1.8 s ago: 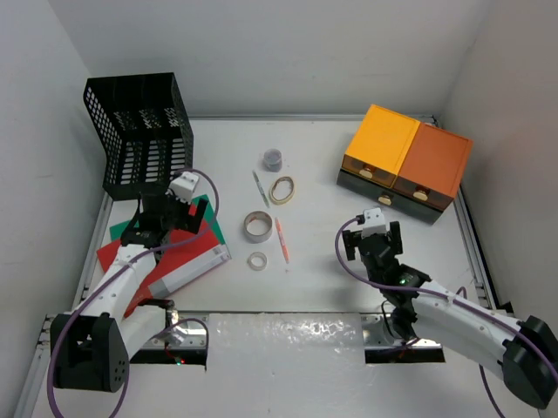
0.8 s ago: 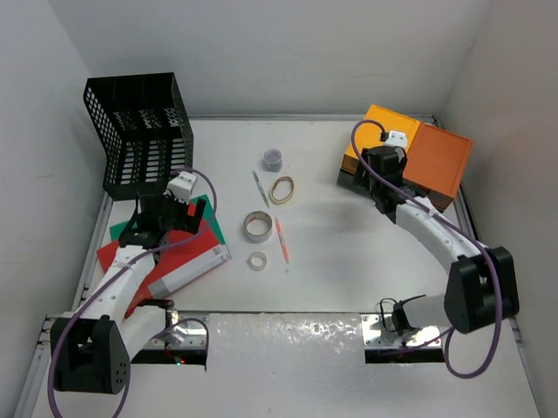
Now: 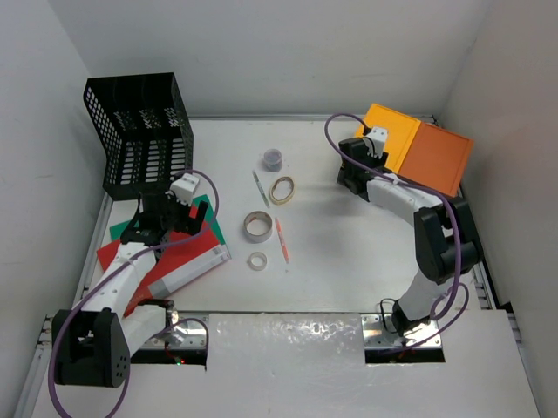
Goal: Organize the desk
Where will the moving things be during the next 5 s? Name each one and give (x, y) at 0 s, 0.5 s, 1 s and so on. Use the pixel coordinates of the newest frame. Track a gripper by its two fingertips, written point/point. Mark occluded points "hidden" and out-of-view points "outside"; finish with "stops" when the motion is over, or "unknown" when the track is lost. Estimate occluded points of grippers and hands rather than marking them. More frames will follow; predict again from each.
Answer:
orange pen: (282, 240) (282, 240) (282, 240) (282, 240) (282, 240) (284, 240) (289, 240) hidden hidden (351, 185) hidden
clear drawer of yellow box: hidden (364, 175) (353, 185) stops
robot's right gripper: (360, 168)/(375, 173) (361, 171)/(370, 174) (344, 192)/(353, 195) (320, 203)/(349, 207) (285, 229)/(295, 224) (278, 238)/(285, 234) (295, 232)/(296, 231) (333, 152)/(334, 152) (353, 178)/(357, 176) (327, 153)/(335, 149) (243, 173)/(256, 164)

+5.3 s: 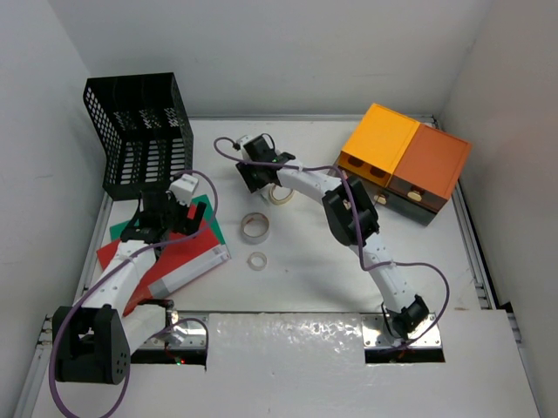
grey-green pen: (261, 188) (261, 188) (282, 162) (343, 169) (354, 185) stops
clear drawer of orange box: (417, 193) (417, 193) (417, 193) (417, 193) (417, 193) (417, 193) (417, 193) (417, 193) (415, 197) (408, 208) (406, 212)
robot's left gripper: (167, 208)/(196, 220) (168, 209)/(197, 221) (170, 209)/(198, 222) (180, 211)/(206, 227) (181, 212)/(207, 227) (182, 210)/(208, 226) (183, 210)/(208, 227) (184, 211)/(208, 228) (195, 195)/(218, 214) (228, 197)/(247, 218) (240, 209)/(250, 219)
robot's right gripper: (251, 187)/(260, 180) (255, 184)/(256, 183) (281, 124)/(282, 124) (354, 165)/(355, 165) (351, 177)/(376, 167) (408, 184)/(435, 194) (408, 197)/(429, 207) (407, 191)/(421, 197) (406, 204)/(415, 208) (396, 219)/(406, 222) (384, 223)/(410, 231)

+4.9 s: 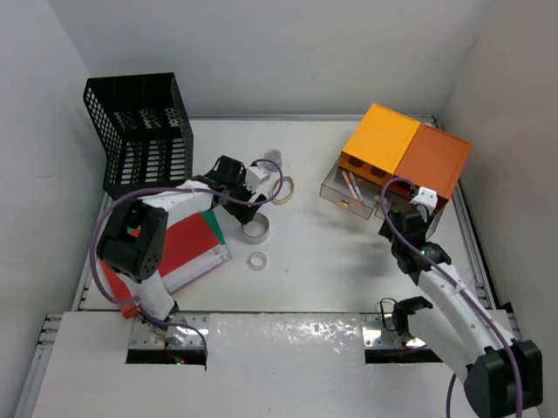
wide grey tape roll: (255, 228) (250, 221) (251, 196) (256, 193) (256, 194) hidden hidden hidden hidden hidden (404, 206)
robot's left gripper: (236, 203)/(252, 218) (245, 214)/(246, 216) (244, 188)/(246, 189) (251, 184)/(253, 185) (252, 184)/(253, 185) (244, 176)/(262, 200) (233, 173)/(255, 197) (228, 176)/(251, 200) stops
robot's right gripper: (390, 222)/(408, 229) (375, 222)/(405, 227) (356, 212)/(385, 210) (286, 202)/(305, 188) (259, 197)/(276, 187) (265, 194)/(274, 190) (310, 182)/(323, 177) (400, 180)/(416, 176) (404, 194)/(417, 188) (403, 198)/(418, 190) (390, 199)/(417, 185)

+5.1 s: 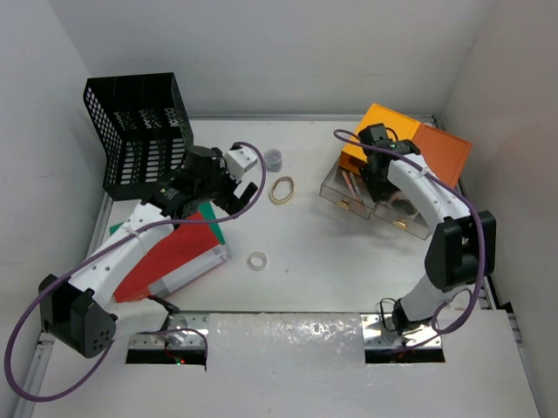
orange pen: (349, 185) (349, 185) (349, 185) (349, 185) (349, 185) (353, 185) (361, 187) stops
grey-green pen: (355, 185) (355, 185) (355, 185) (355, 185) (356, 185) (359, 185) (366, 185) stops
wide grey tape roll: (404, 206) (405, 206) (405, 206) (407, 205) (409, 198) (410, 193) hidden (418, 186) (420, 182) stops
clear drawer of yellow box: (350, 188) (350, 188) (350, 188) (350, 188) (351, 189) (355, 189) (363, 191) stops
clear drawer of orange box: (406, 212) (406, 212) (406, 212) (406, 212) (407, 212) (411, 211) (421, 208) stops
robot's right gripper: (387, 198)/(413, 186) (390, 192)/(393, 191) (390, 200)/(394, 200) (392, 200)/(393, 200) (397, 190)/(398, 190) (407, 185)/(408, 184) (406, 185)/(415, 181) (406, 187)/(407, 187) (422, 202)/(422, 202) (423, 190)/(424, 191) (428, 188)/(429, 189)

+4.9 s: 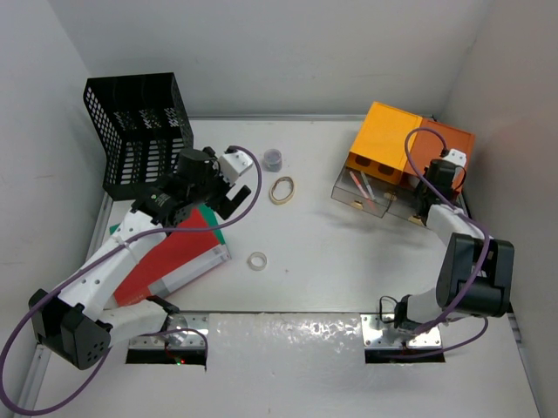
thin beige tape roll: (282, 190) (282, 190) (282, 190) (282, 190) (284, 194) hidden hidden hidden (411, 202) stops
robot's left gripper: (216, 175)/(239, 201) (217, 178)/(239, 203) (175, 181)/(203, 197) (166, 189)/(195, 202) stops
robot's right gripper: (426, 189)/(426, 189) (431, 160)/(449, 169) (314, 157)/(331, 151) (263, 204)/(277, 191) (274, 203)/(275, 202) (298, 154)/(299, 153) (401, 194)/(402, 194) (409, 200)/(410, 201) (398, 194)/(407, 198) (399, 168)/(421, 174) (267, 213)/(275, 198)

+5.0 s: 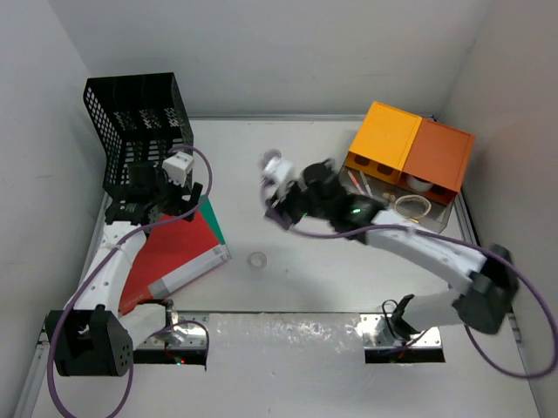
small clear tape roll: (257, 260) hidden hidden (270, 271) hidden hidden hidden hidden hidden hidden hidden
robot's right gripper: (266, 214)/(275, 198) (248, 272)/(251, 256) (248, 268)/(252, 255) (248, 266)/(251, 252) (260, 271)/(267, 248) (263, 261)/(267, 252) (271, 238)/(274, 234) (398, 180)/(403, 179) (419, 203)/(424, 202) (418, 207)/(423, 206) (414, 208)/(423, 206)

